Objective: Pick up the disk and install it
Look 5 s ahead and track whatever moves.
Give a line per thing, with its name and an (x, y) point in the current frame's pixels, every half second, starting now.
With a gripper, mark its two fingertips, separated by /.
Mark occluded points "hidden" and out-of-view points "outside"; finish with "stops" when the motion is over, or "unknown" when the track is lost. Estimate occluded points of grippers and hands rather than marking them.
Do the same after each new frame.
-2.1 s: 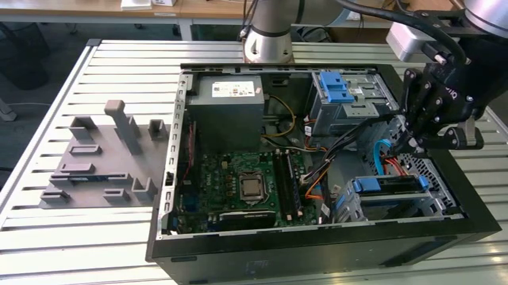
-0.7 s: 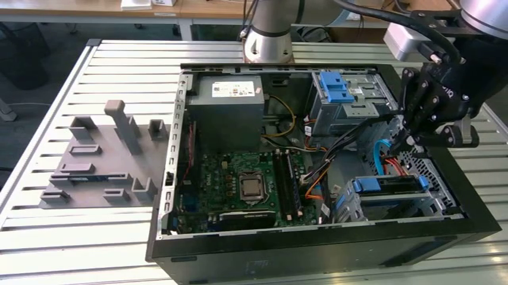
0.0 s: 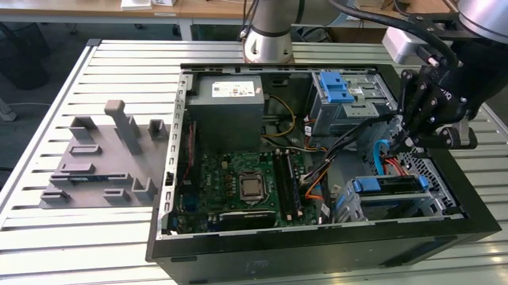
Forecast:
gripper: (401, 148)/(401, 148) (403, 144)/(403, 145) (402, 143)/(402, 144) (395, 144)/(399, 152) (392, 147)/(396, 154) (391, 150)/(395, 157) (390, 150)/(392, 154) (389, 151)/(390, 154) (390, 153)/(391, 156) (387, 154)/(389, 158) (389, 160)/(390, 163)

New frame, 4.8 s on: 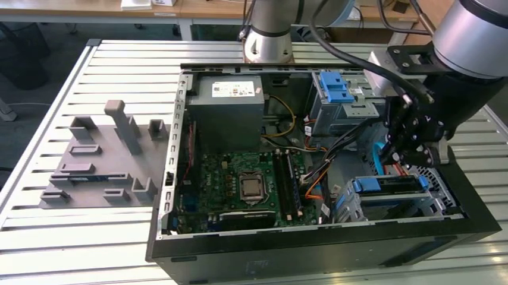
gripper: (388, 157)/(390, 161) (390, 162)/(391, 166) (392, 164)/(393, 167) (394, 165)/(395, 169) (394, 170)/(395, 173) (394, 173)/(396, 177) stops

